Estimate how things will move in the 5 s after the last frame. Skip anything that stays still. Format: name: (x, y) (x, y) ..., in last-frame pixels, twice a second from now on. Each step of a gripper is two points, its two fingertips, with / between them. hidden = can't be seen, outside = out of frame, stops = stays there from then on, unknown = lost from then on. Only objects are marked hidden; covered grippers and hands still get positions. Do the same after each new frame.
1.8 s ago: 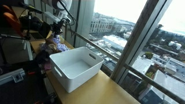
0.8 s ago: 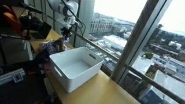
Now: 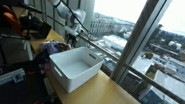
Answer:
purple checkered shirt: (53, 47) (53, 47) (53, 47) (53, 47) (53, 48) (54, 50) (57, 48) (63, 42) (74, 32) (87, 30) (86, 39)
dark navy garment: (43, 56) (43, 56) (43, 56) (43, 56) (43, 56) (43, 57) (44, 56) (47, 49) (56, 36) (70, 30) (69, 40)
beige garment: hidden hidden hidden hidden hidden hidden hidden (52, 53) (61, 45) (69, 52) (69, 59)
gripper: (71, 47)/(68, 44) (77, 41)/(69, 37) (71, 40)/(63, 37) (63, 43)/(55, 41) (57, 47)/(48, 45) (59, 53)/(52, 52) (58, 50)/(55, 50) (61, 38)/(59, 37) (71, 21)/(69, 20) (87, 15)/(84, 14) (91, 30)/(89, 29)

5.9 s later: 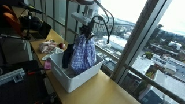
purple checkered shirt: (83, 55) (78, 61) (78, 65) (78, 65) (78, 65) (78, 65) (78, 65) (79, 66) (82, 69) stops
brown plush toy: hidden hidden hidden hidden hidden hidden hidden hidden (72, 53) (63, 56) (61, 55)
dark navy garment: (68, 56) (64, 61) (63, 64) (63, 65) (63, 65) (63, 65) (63, 65) (64, 66) (66, 68) stops
white plastic basket: (76, 68) (76, 68) (76, 68) (76, 68) (76, 68) (76, 68) (76, 68) (78, 69) (80, 71) stops
bright pink garment: (51, 63) (51, 63) (51, 63) (51, 63) (51, 63) (51, 63) (51, 63) (51, 63) (52, 62) (51, 61) (49, 60)
white patterned cloth: (52, 54) (52, 54) (52, 54) (52, 54) (52, 54) (52, 54) (52, 54) (52, 54) (52, 54) (51, 54) (48, 53)
gripper: (85, 44)/(83, 42) (81, 46)/(78, 44) (85, 43)/(77, 39) (70, 37)/(62, 34) (59, 41)/(51, 39) (60, 49)/(52, 46) (64, 55)/(57, 52) (69, 55)/(62, 52) (72, 59)/(65, 56) (61, 58)/(54, 55) (57, 57)/(54, 56)

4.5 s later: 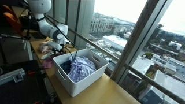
brown plush toy: (64, 56) (61, 55) (70, 50) (84, 43) (95, 47) (92, 56) (96, 62) (99, 65) stops
gripper: (62, 58)/(55, 55) (57, 57)/(54, 56) (63, 51)/(61, 51) (79, 41)/(77, 40) (91, 44)/(89, 43) (90, 48)/(86, 46) (93, 43)/(84, 40) (85, 37)/(76, 35) (77, 37)/(67, 37) (68, 40)/(58, 41) (71, 45)/(63, 48)

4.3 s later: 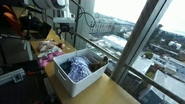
gripper: (72, 39)/(62, 39) (67, 41)/(57, 44) (76, 48)/(69, 52) (78, 50)/(71, 54) (77, 52)/(72, 55) (75, 54)/(75, 55) (76, 54)/(75, 54) (79, 40)/(79, 40) (92, 43)/(92, 43) (93, 50)/(88, 51) (89, 40)/(78, 42)

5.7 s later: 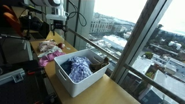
bright pink garment: (51, 59) (51, 59) (51, 59) (51, 59) (51, 60) (52, 61) (57, 59) (73, 52) (89, 46) (94, 49) (91, 59)
white patterned cloth: (50, 52) (50, 52) (50, 52) (50, 52) (53, 53) (58, 54) (64, 53) (74, 46) (85, 39) (88, 42) (88, 51)
gripper: (65, 36)/(55, 36) (57, 41)/(48, 39) (58, 47)/(49, 45) (55, 53)/(47, 50) (55, 57)/(48, 54) (56, 58)/(53, 56) (61, 57)/(61, 57) (68, 45)/(68, 45) (85, 35)/(85, 35) (99, 39)/(99, 39) (93, 51)/(93, 51)

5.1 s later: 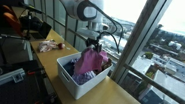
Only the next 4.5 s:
bright pink garment: (90, 62) (86, 68) (84, 71) stops
white patterned cloth: (87, 53) (86, 59) (86, 61) stops
gripper: (92, 53)/(92, 53) (95, 54)/(91, 52) (96, 44)/(88, 42) (80, 36)/(72, 34) (64, 34)/(56, 32) (58, 36)/(50, 34) (59, 38)/(51, 37) (60, 41)/(53, 39) (57, 44)/(50, 42) (56, 47)/(53, 47)

